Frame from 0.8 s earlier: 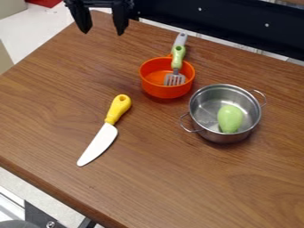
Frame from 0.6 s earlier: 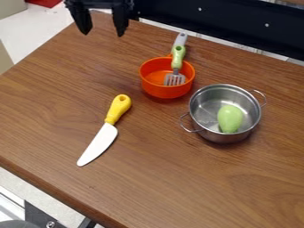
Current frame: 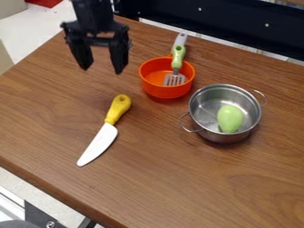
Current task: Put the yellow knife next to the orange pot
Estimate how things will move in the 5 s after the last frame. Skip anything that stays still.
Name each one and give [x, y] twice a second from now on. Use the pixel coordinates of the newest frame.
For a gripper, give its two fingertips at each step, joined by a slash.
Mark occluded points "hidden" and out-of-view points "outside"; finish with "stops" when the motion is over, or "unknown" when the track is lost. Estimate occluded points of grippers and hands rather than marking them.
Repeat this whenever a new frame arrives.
toy knife with yellow handle: [106, 129] [106, 129] [106, 129] [106, 130] [107, 130] [106, 130] [105, 130] [97, 106] [99, 90] [95, 77] [90, 78]
black robot gripper: [85, 69]/[118, 74] [93, 92]/[125, 100] [95, 103]/[127, 113] [98, 108]/[126, 117] [102, 110]/[124, 116] [104, 112]/[121, 115] [102, 112]/[119, 116] [85, 90]/[107, 91] [75, 80]/[98, 76] [67, 78]/[84, 67] [60, 85]/[74, 71]

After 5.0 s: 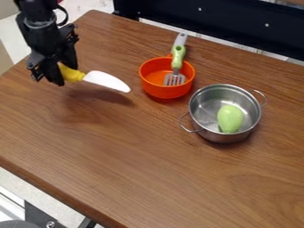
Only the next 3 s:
toy knife with yellow handle: [90, 78] [90, 78] [90, 78] [90, 79] [93, 81] [95, 82] [97, 84]
black robot gripper: [60, 85]/[74, 71] [61, 88]/[70, 74] [61, 91]/[67, 77] [62, 93]/[66, 77] [65, 89]/[73, 71] [68, 86]/[80, 65] [71, 82]/[86, 59]

